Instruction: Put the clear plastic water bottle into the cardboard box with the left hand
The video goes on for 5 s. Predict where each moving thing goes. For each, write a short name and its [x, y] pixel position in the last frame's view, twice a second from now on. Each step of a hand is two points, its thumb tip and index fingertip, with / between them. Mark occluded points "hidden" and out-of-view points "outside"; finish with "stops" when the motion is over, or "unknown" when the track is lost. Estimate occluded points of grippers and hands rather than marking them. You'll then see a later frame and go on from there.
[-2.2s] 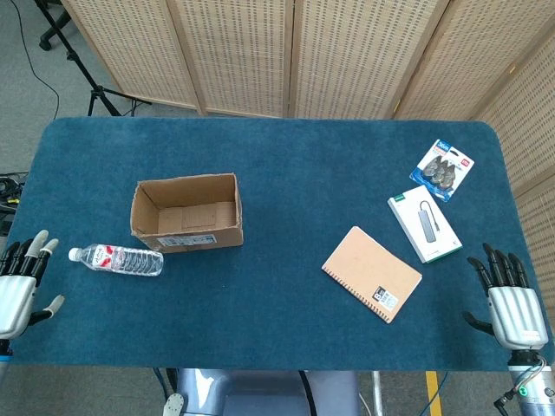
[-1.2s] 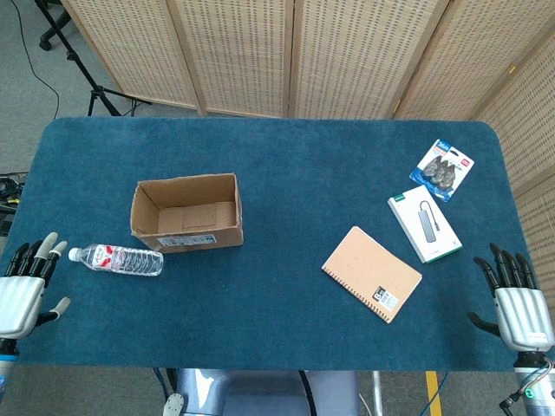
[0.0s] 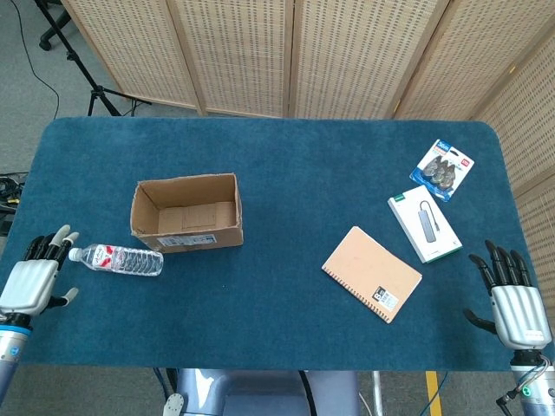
clear plastic water bottle: [118, 260] [118, 260] [118, 260] [118, 260] [118, 259] [121, 258] [131, 255] [144, 250] [144, 259] [149, 253] [172, 229]
open cardboard box: [187, 213] [187, 213] [187, 213] [187, 213] [188, 212] [188, 212] [195, 210] [206, 207] [208, 213] stops
left robot hand: [76, 289]/[77, 234] [90, 285]/[92, 233] [111, 278]/[116, 230] [121, 275]/[129, 239] [125, 272]/[134, 245] [129, 269]/[138, 243] [137, 266]/[146, 239] [147, 263]/[157, 235] [146, 272]/[162, 244] [151, 268]/[164, 238] [174, 244]/[186, 213]

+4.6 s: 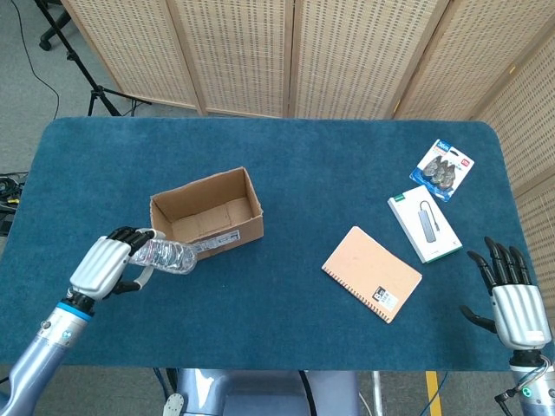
clear plastic water bottle: [150, 251] [177, 224] [207, 209] [225, 213] [221, 214] [219, 215] [221, 217] [222, 220] [229, 218] [234, 216] [237, 215]
left robot hand: [152, 267]/[164, 236] [180, 238]/[191, 208] [210, 223]/[220, 192] [225, 226]/[237, 196] [218, 230]/[232, 198] [215, 232]/[229, 196] [211, 234]/[224, 193] [208, 242]/[220, 189] [167, 268]/[181, 219] [139, 297]/[151, 252] [121, 315]/[132, 275]
right robot hand: [460, 307]/[468, 252] [458, 307]/[464, 253] [458, 307]/[464, 252] [459, 306]/[466, 251] [458, 305]/[465, 251] [458, 304]/[465, 250] [457, 304]/[465, 250] [456, 303]/[466, 250] [454, 305]/[461, 251] [451, 307]/[459, 253] [449, 308]/[455, 255]

